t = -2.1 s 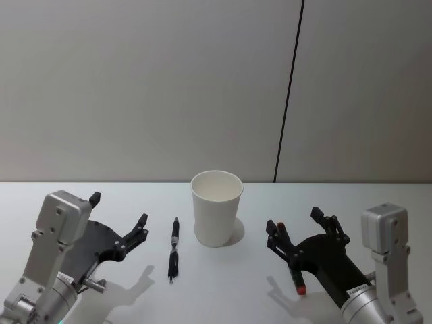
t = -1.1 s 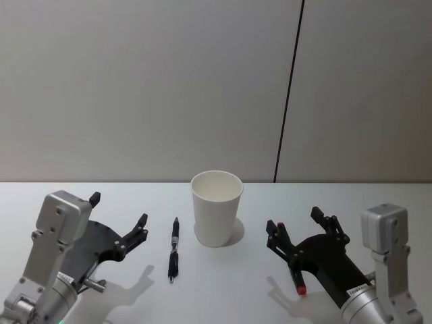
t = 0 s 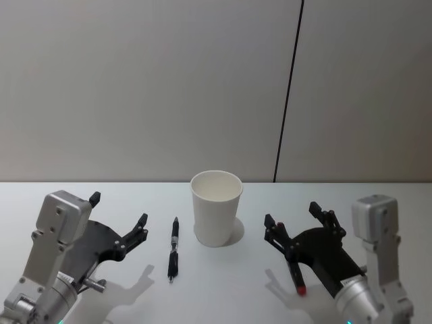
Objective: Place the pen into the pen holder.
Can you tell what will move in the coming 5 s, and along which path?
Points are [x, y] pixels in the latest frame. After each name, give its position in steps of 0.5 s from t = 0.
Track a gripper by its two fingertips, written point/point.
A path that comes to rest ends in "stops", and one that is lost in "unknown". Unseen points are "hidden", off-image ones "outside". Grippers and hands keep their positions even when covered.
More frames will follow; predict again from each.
black marker with red ends: [291, 259] [291, 259] [291, 259] [291, 259] [291, 259] [291, 259] [291, 259] [291, 259] [292, 259] [293, 256] [292, 248]
robot's right gripper: [269, 217]/[313, 204] [267, 204]/[310, 195] [271, 202]/[313, 196] [270, 208]/[311, 200] [270, 220]/[311, 213] [269, 231]/[310, 224] [266, 234]/[306, 227] [268, 234]/[298, 228] [279, 233]/[288, 231] [280, 233]/[288, 231] [279, 226]/[287, 225]

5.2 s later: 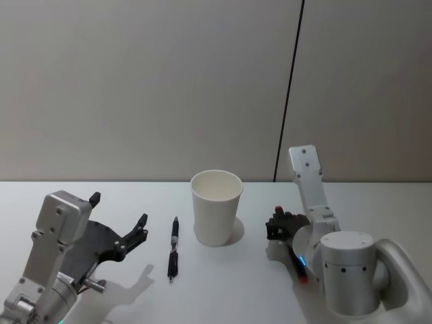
black marker with red ends: [291, 244] [288, 214] [284, 186] [263, 161] [236, 134] [219, 125] [212, 142] [210, 157] [211, 172] [213, 187] [214, 193]
robot's right gripper: [277, 216]/[286, 215] [276, 185]/[285, 184] [278, 149]/[287, 148] [259, 130]/[268, 129] [221, 88]/[231, 87] [208, 85]/[218, 83] [200, 104]/[210, 102] [199, 118]/[208, 116] [206, 134]/[215, 132] [202, 140]/[223, 134] [194, 144]/[234, 133]

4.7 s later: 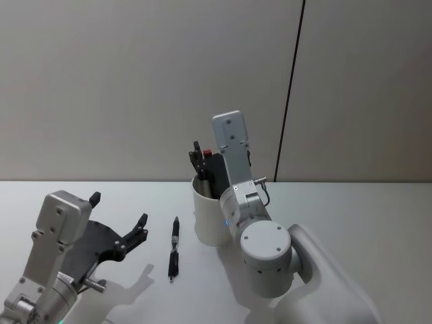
robot's left gripper: [97, 193]/[142, 215] [97, 193]/[142, 215] [97, 193]/[142, 215] [97, 193]/[142, 215] [97, 193]/[142, 215] [97, 193]/[142, 215] [97, 193]/[142, 215] [97, 192]/[142, 214] [105, 190]/[148, 212] [116, 194]/[158, 213] [122, 204]/[162, 221]
robot's right gripper: [198, 142]/[228, 134] [198, 140]/[240, 128] [242, 127]/[284, 117] [285, 158]/[325, 146] [302, 175]/[342, 162] [304, 180]/[343, 167] [292, 193]/[332, 179] [279, 211]/[321, 197] [271, 222]/[315, 208] stops

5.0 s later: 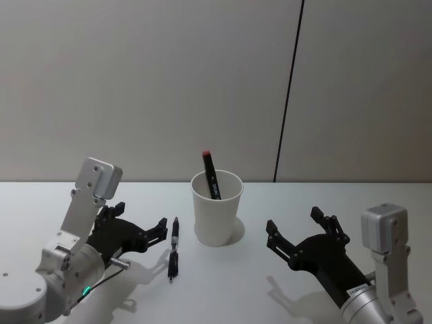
robot's left gripper: [122, 204]/[162, 221] [128, 213]/[167, 228] [137, 220]/[176, 234] [145, 226]/[183, 241] [145, 233]/[183, 248] [145, 237]/[183, 251] [147, 239]/[178, 250] [150, 240]/[176, 250] [152, 241]/[175, 249] [154, 242]/[173, 249] [155, 243]/[171, 248]

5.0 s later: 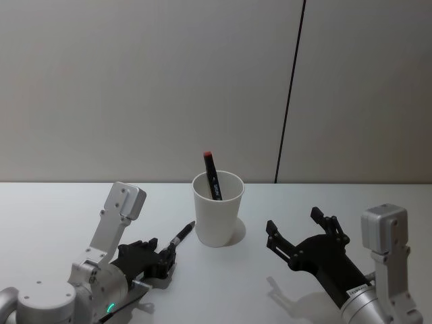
black ballpoint pen: [169, 248] [167, 248] [165, 248] [164, 248] [156, 236] [141, 206] [132, 173] [148, 161] [164, 149] [178, 140] [182, 144]
robot's left gripper: [155, 243]/[171, 248] [157, 243]/[169, 248] [158, 244]/[167, 247] [159, 245]/[166, 247] [153, 238]/[160, 240] [132, 207]/[140, 209] [118, 166]/[127, 168] [130, 126]/[138, 129] [154, 121]/[162, 126] [170, 137]/[178, 142] [175, 143]/[183, 147]
robot's right gripper: [271, 222]/[315, 208] [271, 222]/[315, 208] [271, 222]/[315, 208] [271, 222]/[315, 208] [271, 222]/[315, 208] [271, 222]/[315, 208] [270, 220]/[313, 207] [251, 204]/[291, 191] [224, 187]/[259, 174] [206, 157]/[233, 150] [210, 123]/[228, 124]

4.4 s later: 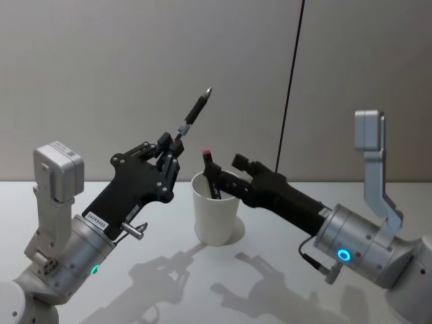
black ballpoint pen: [177, 139] [181, 143] [185, 148] [190, 152] stops
robot's left gripper: [168, 135]/[176, 139] [174, 142]/[182, 147] [178, 145]/[186, 150] stops
robot's right gripper: [208, 164]/[237, 155] [208, 128]/[227, 128] [213, 115]/[233, 119] [201, 112]/[222, 118] [192, 117]/[215, 125] [185, 117]/[209, 125] [187, 112]/[210, 121] [186, 111]/[208, 120] [186, 112]/[206, 120] [191, 114]/[200, 118] [196, 117]/[199, 118]

